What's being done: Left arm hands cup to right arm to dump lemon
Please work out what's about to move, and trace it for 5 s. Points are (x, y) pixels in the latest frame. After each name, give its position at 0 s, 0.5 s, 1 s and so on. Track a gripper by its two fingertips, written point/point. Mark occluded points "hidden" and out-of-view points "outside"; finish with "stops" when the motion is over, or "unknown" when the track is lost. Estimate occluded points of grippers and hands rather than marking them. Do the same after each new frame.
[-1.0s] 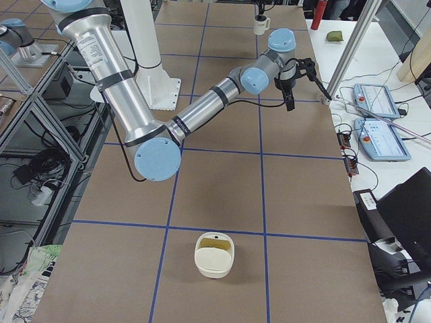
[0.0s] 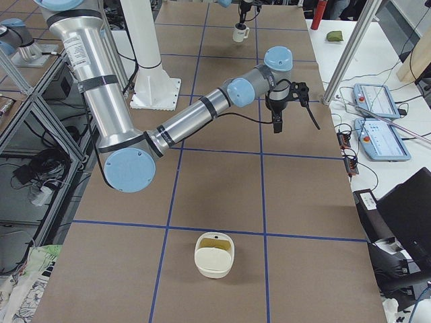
robot's left gripper: (240, 29)/(240, 29) (237, 31)/(237, 31) (235, 33)/(235, 34) (235, 30)/(235, 34) (240, 19)/(238, 26) (247, 6)/(245, 13) outside/(247, 3) outside outside outside outside/(243, 1)
robot's right gripper: (274, 114)/(277, 132) (272, 116)/(275, 134) (273, 116)/(275, 134) (272, 118)/(276, 136) (266, 135)/(272, 153) (246, 169)/(254, 190) (228, 195)/(235, 218) (228, 200)/(234, 223) stops

